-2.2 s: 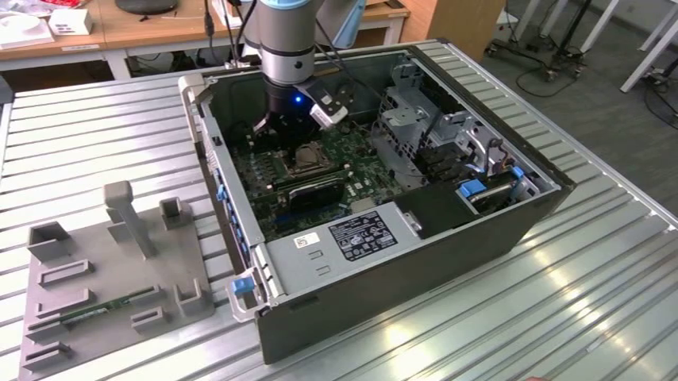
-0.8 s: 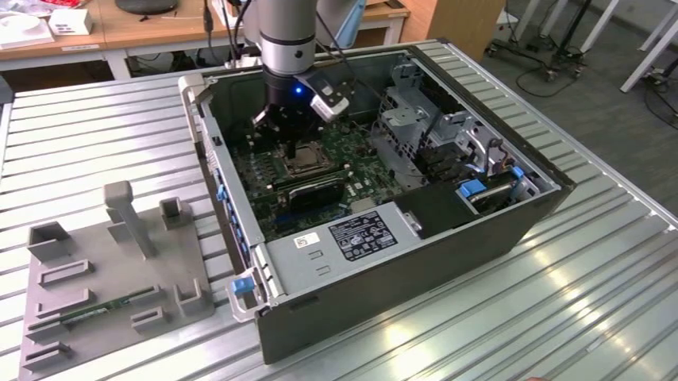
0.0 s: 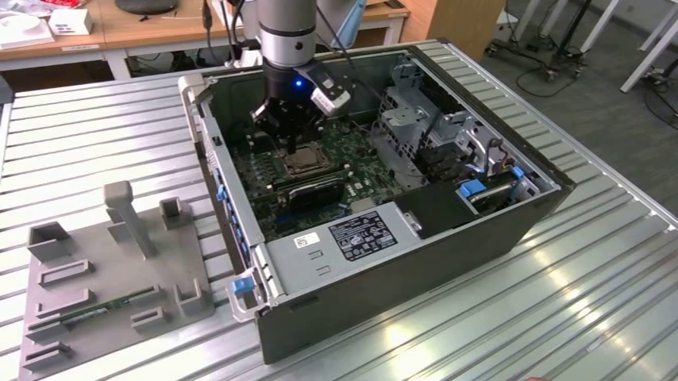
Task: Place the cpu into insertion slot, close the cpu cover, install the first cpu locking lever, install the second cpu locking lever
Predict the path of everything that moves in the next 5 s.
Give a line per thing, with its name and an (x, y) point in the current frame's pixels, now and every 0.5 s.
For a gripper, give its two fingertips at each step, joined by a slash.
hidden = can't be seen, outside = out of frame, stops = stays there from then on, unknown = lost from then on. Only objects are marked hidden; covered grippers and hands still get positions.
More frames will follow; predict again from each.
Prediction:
gripper: (292, 152)/(292, 152) (292, 151)/(292, 151) (292, 151)/(292, 152) (295, 151)/(295, 151) (301, 150)/(300, 150) (305, 149)/(305, 149) (306, 149)/(305, 149) (306, 149)/(305, 149) (305, 149)/(305, 149) (302, 150)/(301, 150) (296, 151)/(295, 151)

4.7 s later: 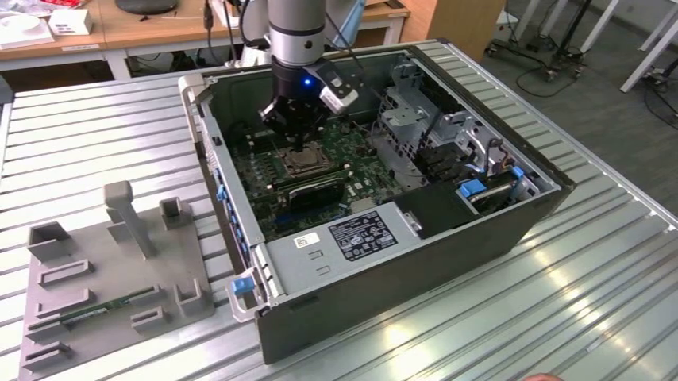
gripper: (299, 150)/(299, 150) (293, 152)/(293, 152) (286, 154)/(286, 154) (281, 155)/(281, 155) (281, 155)/(281, 155) (281, 155)/(280, 155) (281, 152)/(280, 152) (281, 149)/(280, 149) (280, 149)/(280, 149) (277, 149)/(277, 149) (274, 150)/(273, 150)

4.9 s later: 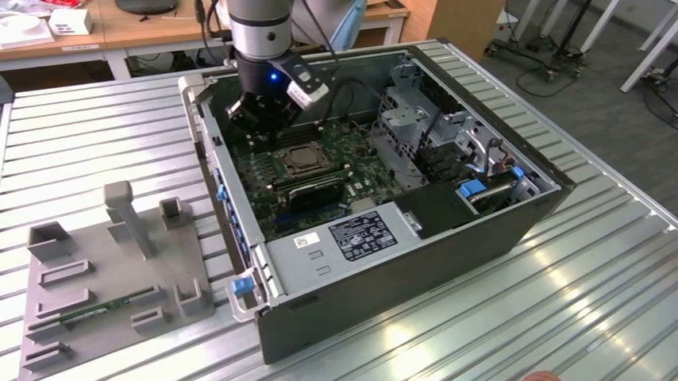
gripper: (274, 150)/(274, 150) (272, 148)/(272, 148) (272, 146)/(271, 146) (270, 144)/(270, 144) (268, 143)/(268, 143) (267, 141)/(267, 141) (266, 139)/(266, 139) (265, 136)/(265, 136) (266, 136)/(266, 136) (270, 135)/(269, 135) (275, 134)/(275, 134)

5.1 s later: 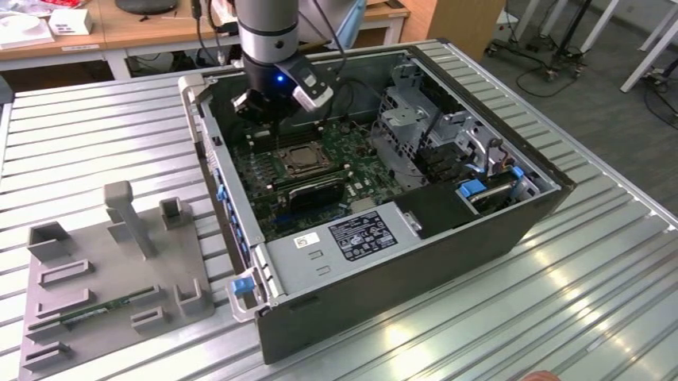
metal cpu locking lever: (278, 137) (284, 136) (292, 137) stops
gripper: (276, 134)/(276, 134) (281, 133)/(281, 134) (285, 133)/(285, 133) (285, 133)/(285, 133) (286, 132)/(286, 133) (289, 131)/(289, 132) stops

